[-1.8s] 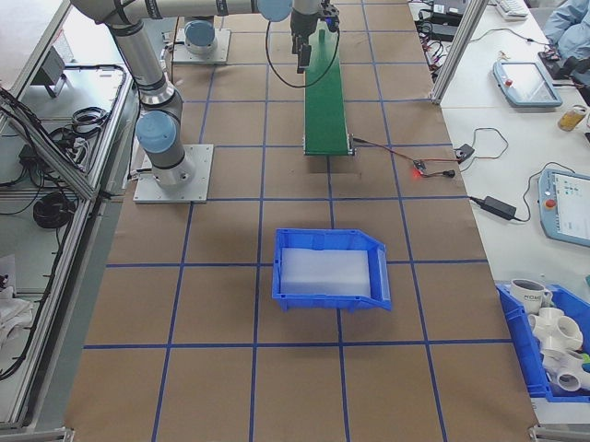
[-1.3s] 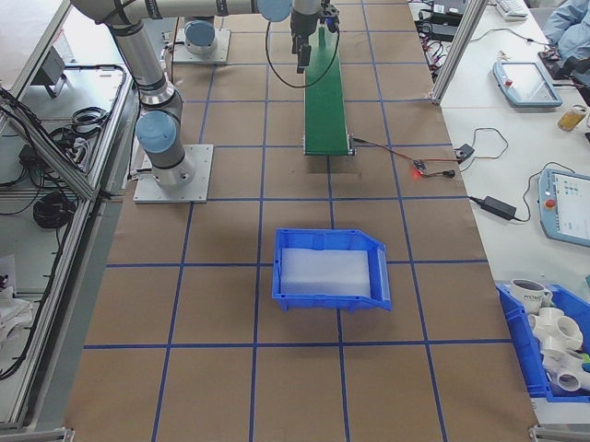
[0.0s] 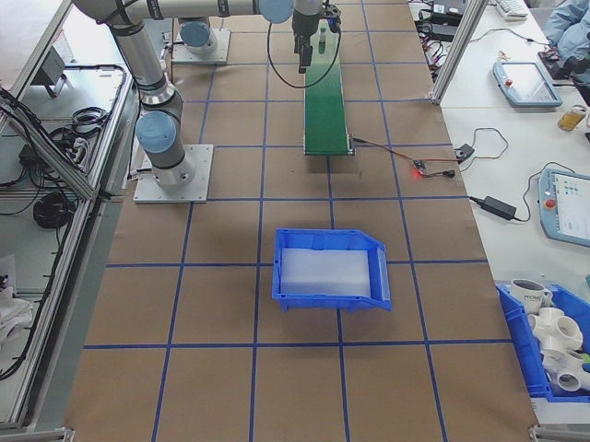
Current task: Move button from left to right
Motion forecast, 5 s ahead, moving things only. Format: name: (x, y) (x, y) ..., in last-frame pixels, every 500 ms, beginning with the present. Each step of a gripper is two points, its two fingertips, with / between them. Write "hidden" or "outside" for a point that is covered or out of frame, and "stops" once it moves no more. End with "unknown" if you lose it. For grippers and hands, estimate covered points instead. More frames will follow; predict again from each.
green push button with white body: (322, 43) hidden hidden hidden hidden hidden hidden (326, 86) (326, 95) (326, 104) (327, 113)
black robot gripper: (302, 74)/(305, 68) (307, 81)/(310, 76) (311, 89)/(314, 83) (317, 96)/(320, 90) (325, 99)/(327, 94) (328, 98)/(330, 92) (332, 97)/(333, 91) (332, 99)/(333, 93) (329, 106)/(330, 100) (326, 113)/(327, 108) (326, 120)/(327, 114)

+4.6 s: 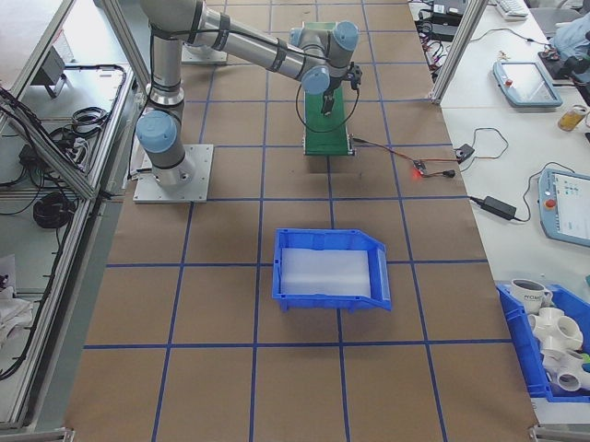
green push button with white body: (326, 107) (327, 116) (332, 138) (340, 172) (346, 206) (335, 238) (323, 271) stops
black robot gripper: (325, 115)/(326, 110) (327, 121)/(328, 116) (332, 143)/(333, 137) (340, 179)/(341, 171) (347, 214)/(347, 205) (337, 247)/(336, 238) (327, 280)/(325, 272) (325, 229)/(324, 221) (324, 168)/(324, 161) (324, 107)/(324, 100) (309, 69)/(311, 63)

